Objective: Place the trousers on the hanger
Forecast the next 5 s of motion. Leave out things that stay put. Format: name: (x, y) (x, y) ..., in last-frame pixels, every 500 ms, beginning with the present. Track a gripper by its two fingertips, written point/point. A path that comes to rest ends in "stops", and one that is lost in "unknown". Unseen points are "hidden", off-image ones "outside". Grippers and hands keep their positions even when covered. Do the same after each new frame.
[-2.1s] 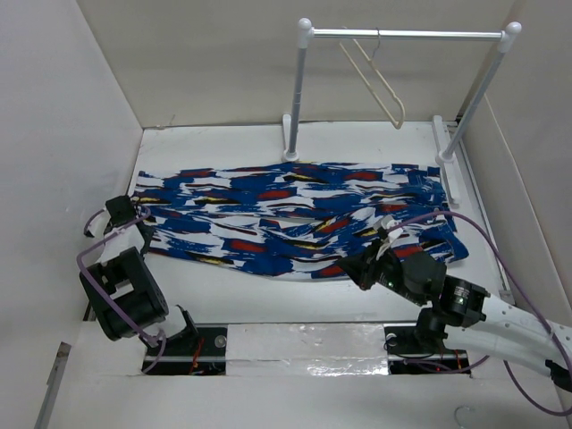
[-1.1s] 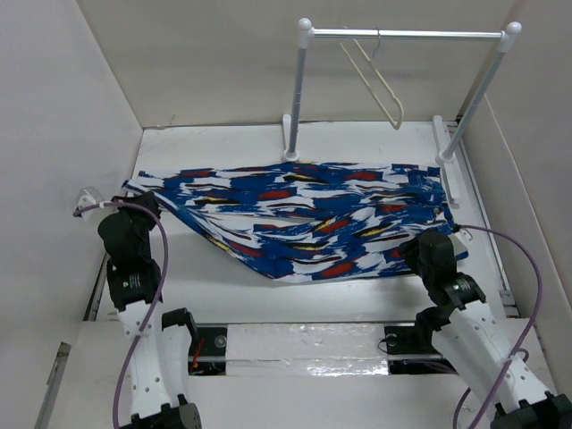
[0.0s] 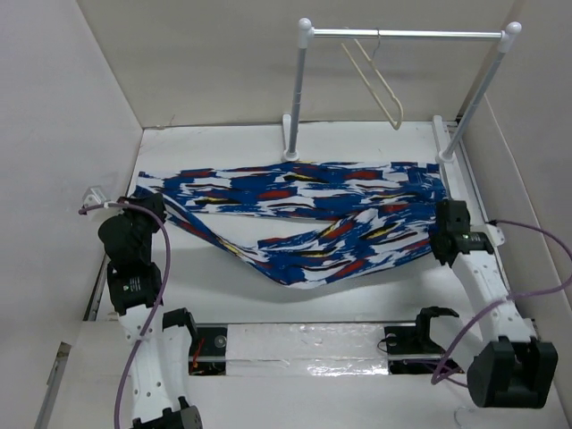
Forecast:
blue patterned trousers: (304, 218) (300, 222) (306, 219) (311, 213) (313, 208) (317, 203) (316, 204) stops
robot's left gripper: (157, 194)/(158, 193) (126, 195)/(127, 194) (141, 206)/(142, 204) (141, 187)/(142, 185) (155, 163)/(156, 162) (154, 161)/(172, 147) (164, 180)/(178, 167) (173, 189)/(182, 180) (176, 180)/(178, 178) (168, 162)/(169, 161) (157, 184)/(159, 182)
robot's right gripper: (440, 248)/(440, 248) (471, 240)/(471, 240) (452, 201)/(452, 201) (442, 175)/(442, 175) (433, 172)/(433, 172) (431, 159)/(449, 170) (402, 191)/(402, 191) (357, 218)/(361, 218) (334, 236)/(336, 236) (335, 231)/(341, 230) (348, 222)/(354, 221)

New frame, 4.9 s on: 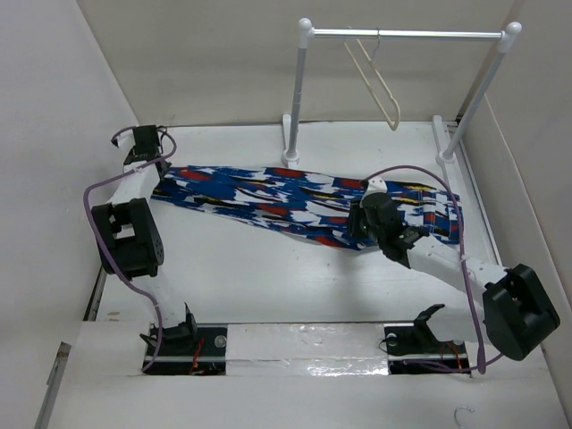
blue patterned trousers: (313, 206) (314, 206) (315, 206) (317, 207) (322, 220) (324, 227) (312, 225) (292, 220) (277, 213) (302, 223) (308, 232)
robot's left gripper: (157, 175)/(158, 174) (142, 208)/(163, 187) (151, 206)/(169, 188) (158, 200)/(159, 198) (137, 236)/(155, 213) (231, 170)/(233, 169) (291, 222)/(293, 222) (281, 231)/(283, 231) (292, 242)/(294, 242) (345, 270)/(349, 271) (246, 193)/(259, 188)
robot's right gripper: (347, 221)/(352, 221) (369, 225)/(391, 229) (401, 237)/(416, 254) (421, 228)/(421, 228) (442, 230)/(455, 252) (459, 242)/(467, 268) (463, 241)/(463, 241) (376, 202)/(376, 202) (363, 174)/(363, 174) (349, 147)/(349, 147) (308, 139)/(308, 139)

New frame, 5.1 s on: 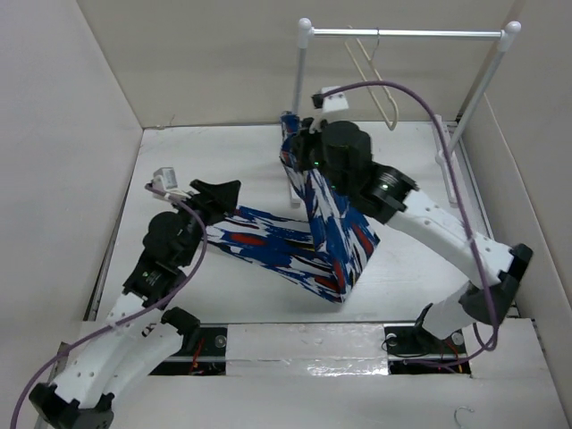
blue patterned trousers: (308, 234) (285, 239) (269, 242) (260, 242) (256, 240) stops
cream clothes hanger: (373, 80) (373, 80) (373, 80) (373, 80) (373, 80) (373, 80) (373, 80) (373, 80) (373, 80) (376, 79) (364, 149)
robot's left gripper: (226, 187)/(240, 182) (181, 190)/(201, 180) (236, 208)/(257, 197) (216, 222)/(230, 205) (203, 231)/(216, 216) (274, 228)/(280, 227) (301, 228)/(305, 229) (293, 214)/(300, 216) (290, 215)/(302, 217) (286, 214)/(304, 217) (294, 215)/(312, 218)
robot's right gripper: (289, 138)/(289, 138) (198, 209)/(223, 196) (309, 253)/(324, 248) (346, 260)/(353, 260) (346, 223)/(347, 223) (338, 231)/(338, 231) (334, 197)/(334, 197) (393, 94)/(419, 90) (386, 107)/(387, 106) (392, 107)/(392, 107) (390, 156)/(390, 156)

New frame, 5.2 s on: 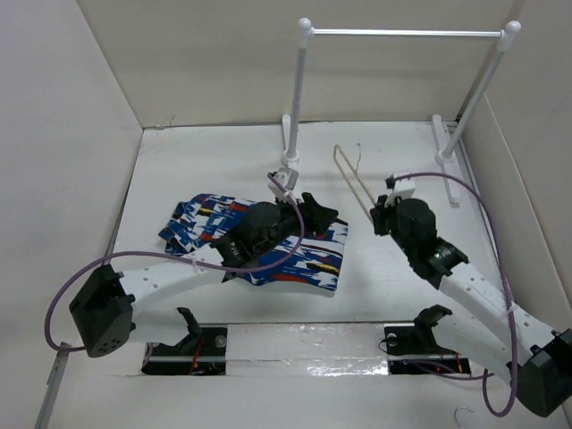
blue patterned trousers: (256, 240) (256, 240) (256, 240) (256, 240) (256, 240) (256, 240) (256, 240) (255, 240) (269, 238) (285, 240) (292, 239)
cream clothes hanger: (357, 184) (351, 202) (354, 199) (365, 226) (361, 253) (346, 251) (340, 249) (340, 249) (337, 241) (342, 247) (315, 237)
robot's left gripper: (321, 208)/(336, 211) (350, 220)/(367, 221) (362, 220)/(370, 219) (360, 232)/(362, 232) (353, 265)/(355, 265) (335, 263)/(337, 263) (332, 265)/(333, 265) (331, 266)/(332, 266) (320, 254)/(322, 254) (323, 260)/(325, 259) (306, 249)/(308, 248)
robot's right gripper: (372, 207)/(372, 207) (363, 229)/(363, 229) (361, 235)/(361, 235) (352, 246)/(375, 241) (360, 243)/(360, 243) (343, 253)/(346, 252) (333, 258)/(342, 257) (333, 257)/(336, 256) (352, 240)/(352, 240) (371, 241)/(371, 241) (380, 241)/(380, 241)

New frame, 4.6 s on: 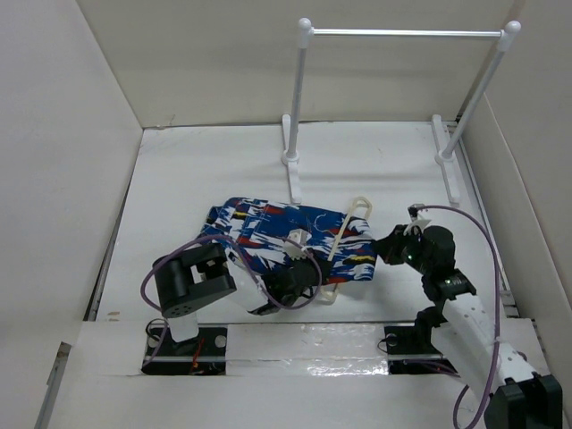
blue patterned trousers: (288, 240) (293, 239) (297, 240) (304, 240) (302, 242) (299, 251) (299, 254) (295, 246) (293, 217) (307, 182) (330, 146)
cream clothes hanger: (343, 248) (308, 234) (306, 238) (304, 242) (301, 242) (301, 242) (303, 245) (302, 237) (301, 208) (312, 171) (338, 125)
robot's left gripper: (329, 262)/(332, 262) (302, 249)/(305, 248) (303, 257)/(306, 257) (300, 264)/(303, 264) (297, 259)/(299, 259) (298, 254)/(301, 254) (299, 261)/(302, 261) (298, 262)/(301, 262) (299, 235)/(311, 236) (267, 204)/(289, 207) (236, 212)/(255, 211)
robot's right gripper: (370, 243)/(370, 243) (380, 242)/(380, 242) (382, 240)/(382, 240) (390, 222)/(390, 222) (389, 230)/(389, 230) (360, 213)/(374, 208) (298, 249)/(307, 247) (288, 250)/(291, 250) (286, 220)/(286, 220) (302, 179)/(301, 180) (330, 121)/(330, 122)

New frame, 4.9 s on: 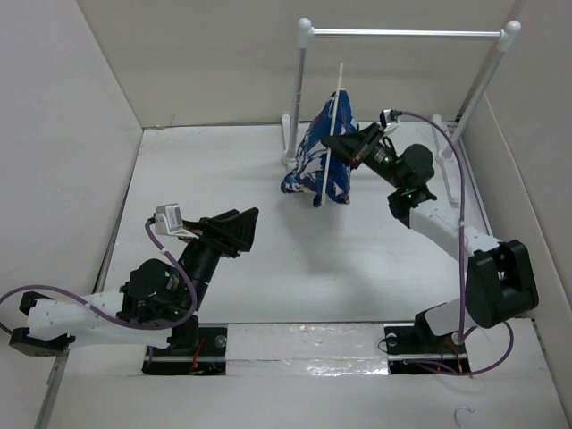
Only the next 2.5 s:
blue patterned trousers: (322, 152) (365, 120) (371, 110) (385, 101) (377, 104) (374, 120)
cream clothes hanger: (332, 133) (365, 94) (377, 85) (391, 76) (388, 80) (388, 93)
robot's left gripper: (239, 209)/(257, 208) (234, 218)/(253, 216) (236, 221)/(256, 219) (251, 223)/(272, 223) (259, 224)/(281, 224) (264, 219)/(295, 220)
robot's right gripper: (322, 137)/(322, 138) (354, 94)/(353, 94) (369, 81)/(369, 82) (382, 69)/(382, 70) (388, 65)/(384, 75) (416, 86)/(419, 97)

